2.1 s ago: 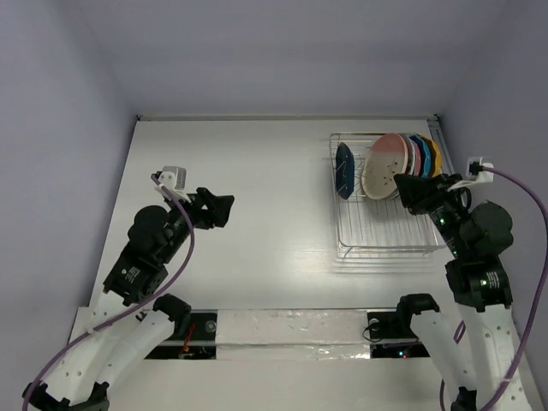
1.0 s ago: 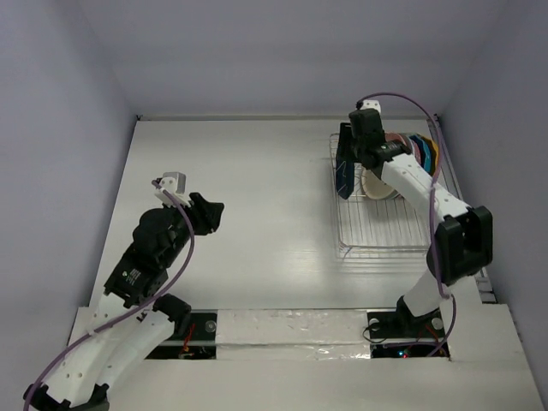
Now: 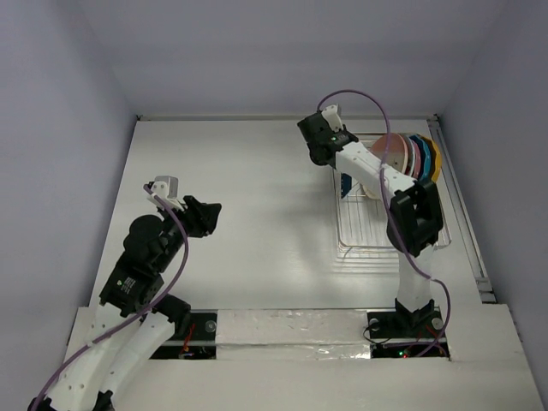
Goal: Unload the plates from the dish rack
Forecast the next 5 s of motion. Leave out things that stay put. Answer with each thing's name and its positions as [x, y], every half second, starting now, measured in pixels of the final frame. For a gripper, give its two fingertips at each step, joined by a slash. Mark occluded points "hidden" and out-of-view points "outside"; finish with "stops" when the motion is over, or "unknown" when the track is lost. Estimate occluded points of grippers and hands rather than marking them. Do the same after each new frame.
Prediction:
dark blue leaf-shaped plate: [346, 170] [319, 157] [239, 165] [196, 193] [198, 195] stops
left gripper: [222, 205]/[218, 212] [217, 203]/[214, 211] [211, 202]/[209, 210] [209, 202]/[206, 210] [208, 203]/[206, 210] [208, 202]/[206, 210] stops
right gripper: [341, 162]/[346, 162] [320, 149]/[325, 151] [251, 155]/[255, 160] [208, 184]/[213, 188] [207, 184]/[216, 190] [224, 177]/[238, 183] [303, 158]/[314, 162] [365, 160]/[375, 166] [382, 170]/[394, 176] stops

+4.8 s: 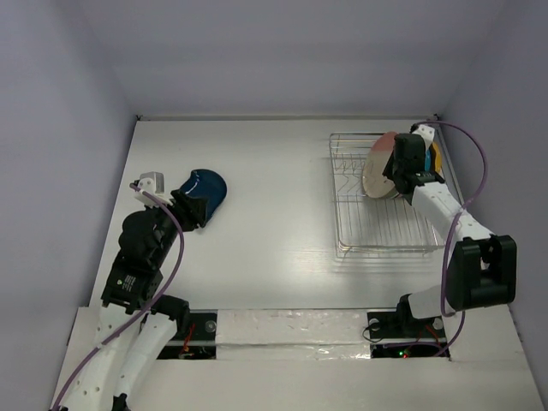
pink and cream plate: [384, 164] [384, 164] [394, 159] [312, 159] [273, 171] [266, 170] [271, 181] stops
right gripper: [383, 174]/[390, 177] [384, 171]/[390, 174] [398, 168]/[403, 170] [325, 154]/[329, 159] [283, 160]/[288, 166] [276, 162]/[280, 167] [277, 181]/[289, 186] [282, 183]/[295, 184] [339, 175]/[351, 179] [397, 168]/[408, 174] [397, 168]/[406, 173]

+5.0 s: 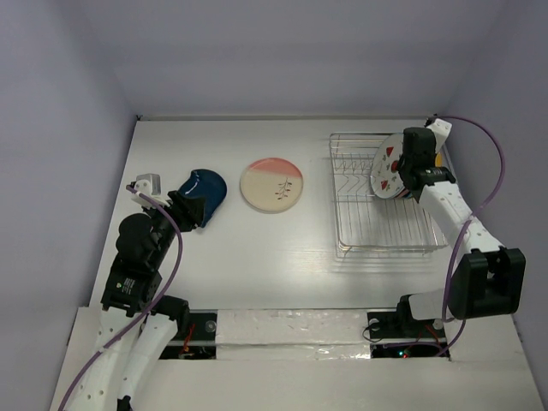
white watermelon-pattern plate: [393, 166] [391, 165] [392, 164] [405, 156] [325, 149] [280, 169] [269, 177] [269, 180] stops
right gripper: [397, 168]/[406, 173] [389, 167]/[396, 171] [387, 170]/[393, 173] [401, 168]/[406, 170] [333, 156]/[337, 160] [290, 173]/[294, 177] [272, 178]/[287, 186] [288, 177]/[303, 184] [311, 177]/[323, 181] [369, 167]/[380, 172] [396, 162]/[407, 166]

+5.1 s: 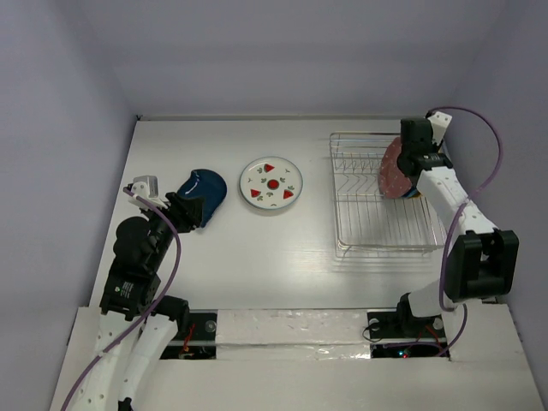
pink polka-dot plate: [400, 167] [400, 167] [400, 166] [405, 157] [365, 160] [294, 205] [250, 245] [246, 249] stops
right gripper: [397, 161]/[408, 165] [392, 157]/[400, 161] [397, 161]/[402, 164] [409, 164]/[414, 167] [384, 162]/[388, 167] [316, 195]/[320, 199] [268, 227]/[274, 231] [266, 228]/[273, 234] [298, 209]/[306, 217] [385, 176]/[394, 183] [395, 175]/[405, 179]

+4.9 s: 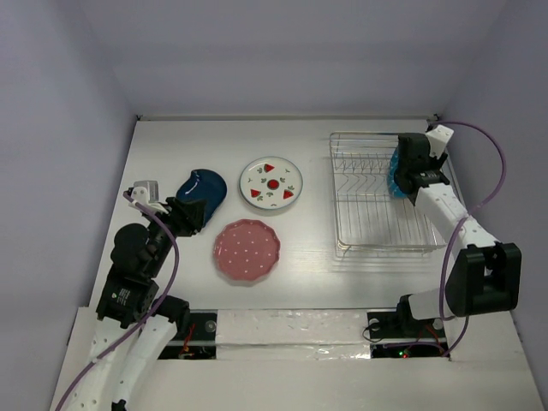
blue polka-dot plate: [409, 166] [409, 164] [416, 159] [369, 158] [288, 199] [248, 239] [245, 245] stops
wire dish rack: [388, 193] [385, 189] [380, 186] stops
right gripper: [395, 176]/[406, 180] [397, 174]/[404, 177] [407, 175]/[413, 177] [378, 173]/[383, 178] [308, 203]/[313, 207] [268, 236]/[273, 239] [262, 242]/[270, 245] [269, 243]/[280, 249] [347, 196]/[357, 203] [397, 168]/[407, 175] [404, 163]/[414, 168]

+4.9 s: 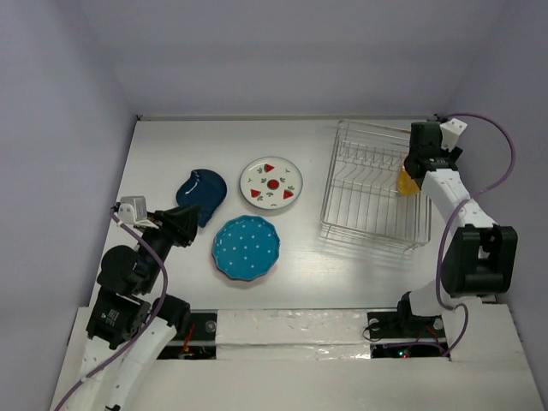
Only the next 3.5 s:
yellow polka-dot plate: [419, 165] [418, 165] hidden [347, 163] [293, 203] [250, 238] [245, 244] [246, 246]
right gripper: [404, 163]/[414, 168] [403, 163]/[410, 167] [396, 166]/[401, 169] [373, 167]/[377, 171] [310, 199]/[315, 204] [266, 227]/[272, 231] [258, 232]/[268, 238] [259, 229]/[273, 238]

